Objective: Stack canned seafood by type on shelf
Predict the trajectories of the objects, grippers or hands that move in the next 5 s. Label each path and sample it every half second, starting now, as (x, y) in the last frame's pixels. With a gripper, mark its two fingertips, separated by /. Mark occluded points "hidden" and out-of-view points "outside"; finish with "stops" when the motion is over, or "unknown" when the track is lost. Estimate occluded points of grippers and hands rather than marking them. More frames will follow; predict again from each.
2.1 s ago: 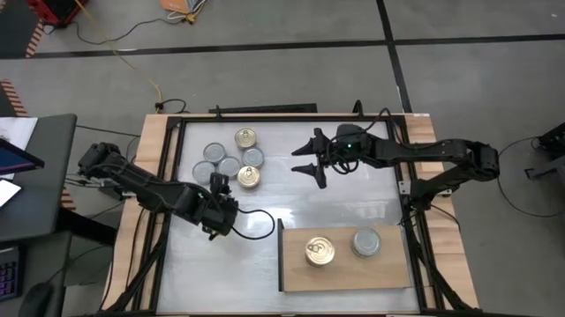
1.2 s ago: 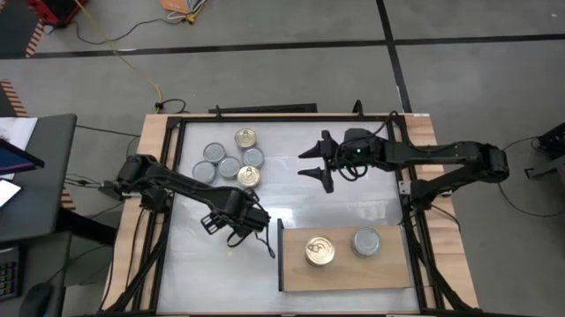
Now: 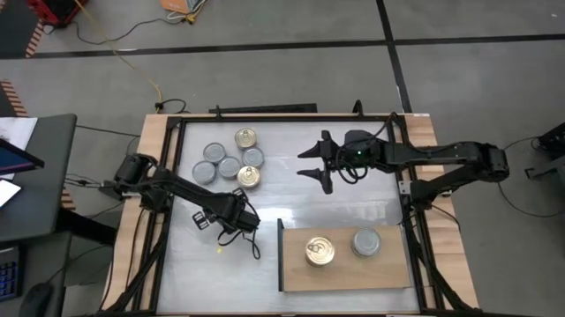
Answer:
gold-lid can with blue label: hidden hidden (255, 186) (296, 183) (325, 210) (317, 214) (315, 223) (322, 236) (323, 247) stops
robot's left gripper: (223, 202)/(214, 207) (232, 200)/(227, 210) (255, 179)/(257, 191) (296, 178)/(295, 189) (326, 207)/(321, 215) (318, 210)/(313, 218) (316, 221)/(312, 228) (322, 233)/(320, 241) (324, 242)/(323, 250) (319, 250)/(318, 257) (319, 243)/(318, 252)
robot's right gripper: (298, 173)/(298, 157) (297, 165)/(300, 150) (307, 167)/(310, 153) (339, 152)/(344, 138) (345, 157)/(348, 144) (355, 174)/(358, 162) (349, 168)/(352, 154) (349, 149)/(356, 137) stops

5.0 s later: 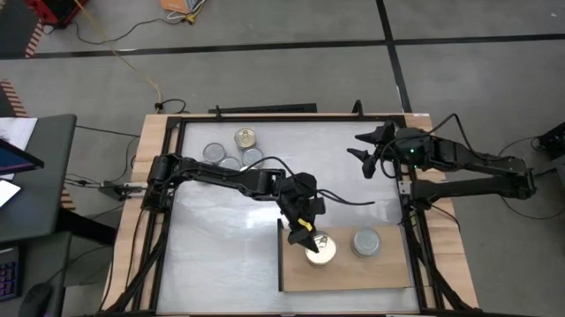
robot's left gripper: (319, 243)/(318, 252) (316, 244)/(313, 254) (313, 231)/(308, 246) (311, 217)/(305, 235) (294, 183)/(293, 201) (271, 179)/(275, 197) (257, 170)/(263, 185) (251, 158)/(258, 172) (248, 154)/(256, 168) (225, 168)/(233, 180) (244, 174)/(245, 188)
robot's right gripper: (347, 150)/(355, 137) (347, 149)/(354, 136) (346, 149)/(354, 136) (346, 149)/(354, 137) (338, 158)/(345, 146) (333, 156)/(338, 144) (315, 163)/(322, 149) (318, 148)/(327, 133) (320, 133)/(329, 119) (313, 120)/(322, 107) (312, 119)/(320, 105)

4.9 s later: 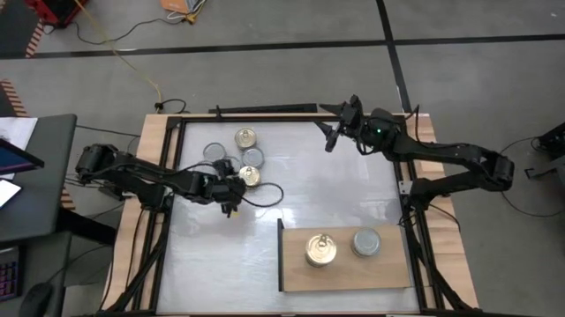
gold pull-tab can: (249, 178) (248, 175) (249, 175) (255, 187) (262, 187) (264, 188) (262, 188) (276, 201) (294, 216) (312, 232) (317, 241)
robot's left gripper: (240, 173)/(241, 187) (245, 179)/(244, 187) (245, 187)/(245, 187) (248, 198)/(248, 198) (261, 184)/(262, 191) (266, 174)/(268, 192) (261, 180)/(261, 192) (266, 167)/(267, 178) (291, 176)/(289, 183) (312, 214)/(310, 223) (319, 233)/(317, 242)
robot's right gripper: (312, 119)/(320, 105) (312, 119)/(320, 106) (312, 119)/(320, 106) (312, 120)/(319, 106) (312, 126)/(318, 112) (315, 133)/(320, 119) (314, 134)/(320, 120) (315, 134)/(320, 120) (331, 131)/(337, 118) stops

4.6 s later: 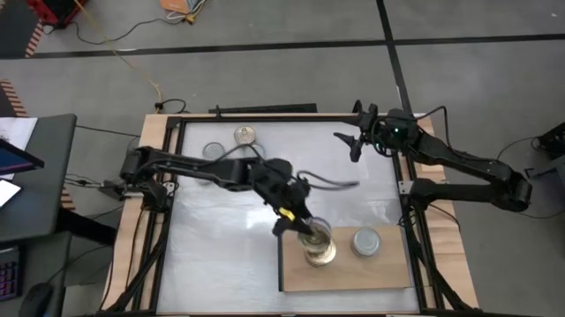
gold pull-tab can: (315, 235) (318, 242) (320, 249) (321, 247) stops
robot's left gripper: (315, 223)/(313, 232) (320, 234)/(319, 242) (319, 239)/(318, 246) (319, 236)/(316, 249) (312, 228)/(308, 244) (296, 191)/(295, 212) (274, 175)/(277, 194) (243, 166)/(248, 182) (214, 175)/(219, 189) (225, 169)/(225, 183) (225, 175)/(224, 182)

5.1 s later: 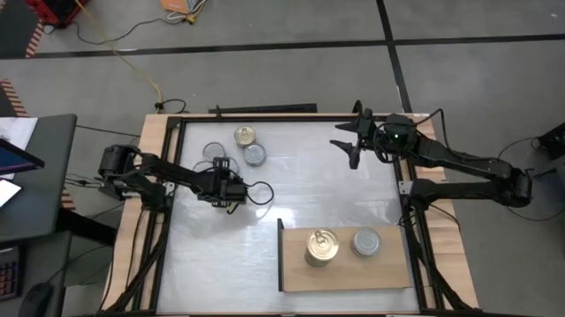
silver can: (227, 168) (229, 177) (230, 181) (232, 181) hidden hidden hidden hidden (217, 184) (217, 187) hidden
robot's left gripper: (225, 176)/(225, 181) (226, 190)/(226, 190) (227, 195)/(227, 195) (232, 190)/(234, 197) (237, 178)/(238, 188) (234, 186)/(235, 196) (231, 180)/(234, 189) (227, 180)/(228, 189) (227, 180)/(229, 190) (236, 174)/(240, 184) (225, 170)/(231, 179)
robot's right gripper: (330, 140)/(335, 126) (330, 141)/(335, 126) (329, 140)/(334, 126) (328, 140)/(333, 126) (328, 140)/(333, 126) (328, 140)/(333, 126) (327, 134)/(332, 120) (315, 137)/(320, 122) (314, 128)/(320, 114) (311, 133)/(317, 119) (311, 143)/(315, 127)

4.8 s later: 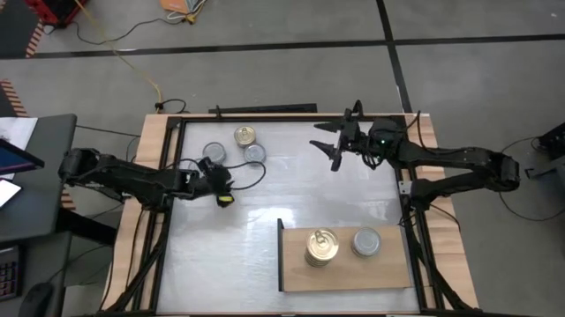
silver can: hidden hidden hidden (218, 190) (223, 199) (241, 222) (258, 238) (258, 236) (257, 232) stops
robot's left gripper: (229, 172)/(234, 180) (219, 177)/(223, 186) (219, 188)/(222, 198) (219, 196)/(221, 205) (221, 204)/(221, 204) (224, 214)/(224, 214) (246, 231)/(246, 232) (252, 228)/(252, 228) (251, 217)/(251, 217) (245, 207)/(249, 213) (250, 209)/(253, 213)
robot's right gripper: (310, 140)/(314, 125) (311, 144)/(315, 128) (311, 142)/(315, 127) (311, 143)/(315, 127) (311, 142)/(315, 127) (311, 142)/(315, 127) (311, 142)/(316, 128) (309, 158)/(311, 142) stops

